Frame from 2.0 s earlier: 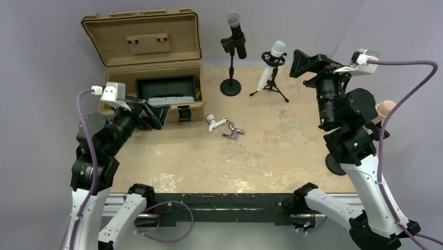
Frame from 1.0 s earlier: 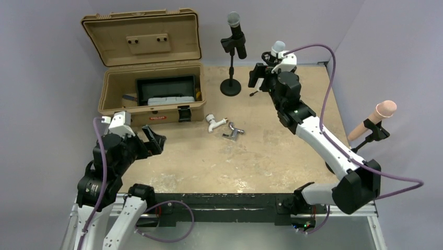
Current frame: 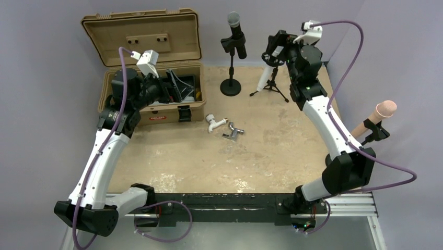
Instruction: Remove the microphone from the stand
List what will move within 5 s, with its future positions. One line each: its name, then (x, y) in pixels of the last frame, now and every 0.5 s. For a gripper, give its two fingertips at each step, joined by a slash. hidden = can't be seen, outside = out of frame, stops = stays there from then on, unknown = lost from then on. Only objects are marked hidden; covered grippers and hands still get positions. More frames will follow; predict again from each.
white microphone: (270, 66) (270, 66) (271, 63) (272, 61) (287, 31) (304, 41) (282, 88) (257, 129) (257, 135) (255, 135) (253, 134)
robot's left gripper: (176, 87)/(192, 88) (178, 91)/(194, 92) (179, 91)/(195, 92) (179, 91)/(195, 92) (179, 91)/(195, 92) (179, 91)/(195, 92) (180, 92)/(196, 92) (182, 94)/(199, 95) stops
robot's right gripper: (270, 37)/(293, 40) (268, 31)/(290, 35) (268, 41)/(285, 44) (273, 40)/(283, 42) (296, 2)/(309, 5) (328, 4)/(343, 7) (290, 66)/(302, 66) (252, 110)/(261, 110) (252, 111)/(261, 112) (247, 113)/(255, 115) (246, 110)/(254, 112)

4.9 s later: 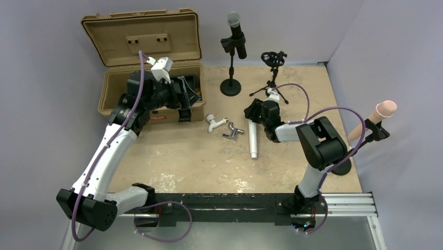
black tripod stand with shock mount: (272, 75) (272, 75) (272, 75) (272, 75) (272, 75) (272, 75) (272, 75) (272, 75) (272, 75) (277, 70) (284, 64)
robot's left gripper: (183, 96)/(200, 97) (184, 96)/(200, 97) (184, 97)/(201, 98) (185, 97)/(201, 98) (186, 98)/(202, 99) (188, 98)/(203, 99) (190, 100)/(206, 101) stops
robot's right gripper: (246, 110)/(254, 113) (245, 110)/(255, 113) (246, 105)/(257, 108) (274, 92)/(285, 95) (268, 79)/(276, 82) (269, 84)/(278, 86) (283, 66)/(291, 69) (283, 78)/(287, 80) (277, 99)/(279, 100) (282, 92)/(285, 94) (285, 84)/(292, 89)

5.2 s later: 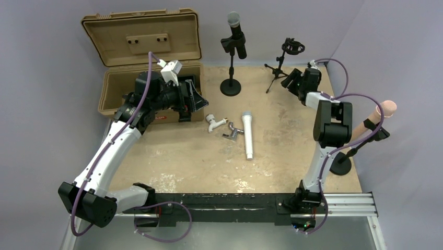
black tripod stand with shock mount: (285, 63) (285, 63) (286, 66) (285, 76) (284, 93) (281, 96) (278, 97) stops
robot's left gripper: (192, 101)/(207, 102) (193, 102)/(208, 103) (193, 102)/(208, 103) (197, 104)/(212, 105) (216, 117)/(230, 121) (236, 117)/(250, 118) (256, 101)/(267, 101) (260, 100)/(270, 99) (262, 96)/(270, 94) (264, 97)/(270, 95) (267, 93)/(270, 91)
robot's right gripper: (281, 83)/(290, 88) (266, 81)/(272, 84) (269, 84)/(270, 84) (272, 101)/(273, 101) (268, 118)/(269, 118) (261, 119)/(266, 119) (270, 119)/(274, 121) (266, 119)/(272, 121) (262, 116)/(267, 118) (261, 120)/(263, 120) (261, 119)/(262, 119)

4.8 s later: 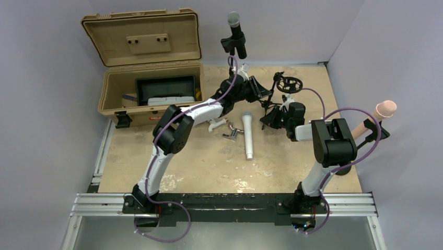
robot's left gripper: (267, 94)/(270, 92) (268, 93)/(270, 91) (266, 95)/(266, 92) (255, 108)/(261, 93) (256, 96)/(266, 97) (264, 93)/(269, 94) (266, 93)/(268, 93) (266, 93)/(267, 91) (265, 95)/(265, 88) (256, 92)/(263, 85) (256, 93)/(266, 94)

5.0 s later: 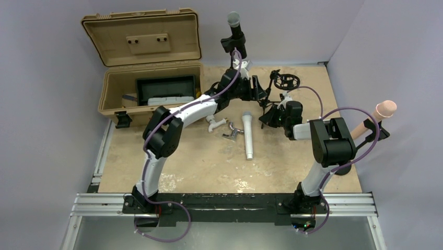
robot's left gripper: (257, 94)/(266, 94) (261, 94)/(268, 94) (266, 92)/(268, 91) (267, 93)/(268, 90) (265, 101)/(265, 87) (258, 95)/(266, 85) (232, 94)/(246, 95) (182, 98)/(201, 109) (166, 99)/(187, 109) (167, 99)/(188, 108) (172, 100)/(192, 110)
robot's right gripper: (260, 118)/(261, 118) (260, 118)/(261, 118) (260, 118)/(261, 118) (260, 117)/(261, 117) (260, 118)/(261, 118) (259, 118)/(262, 119) (260, 110)/(268, 111) (248, 131)/(255, 132) (201, 116)/(209, 115) (249, 52)/(257, 53) (269, 59)/(276, 59)

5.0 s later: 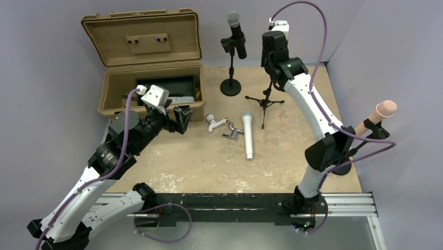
black tripod stand with shock mount: (274, 95) (274, 95) (274, 95) (274, 96) (273, 98) (273, 101) (277, 96) (284, 92) (292, 77) (292, 70) (286, 68)
robot's right gripper: (269, 58)/(277, 59) (274, 64)/(279, 64) (273, 70)/(277, 70) (270, 84)/(273, 83) (244, 86)/(252, 86) (251, 108)/(257, 109) (263, 107)/(268, 108) (271, 100)/(275, 101) (280, 84)/(284, 85) (279, 79)/(287, 80) (257, 46)/(273, 47)

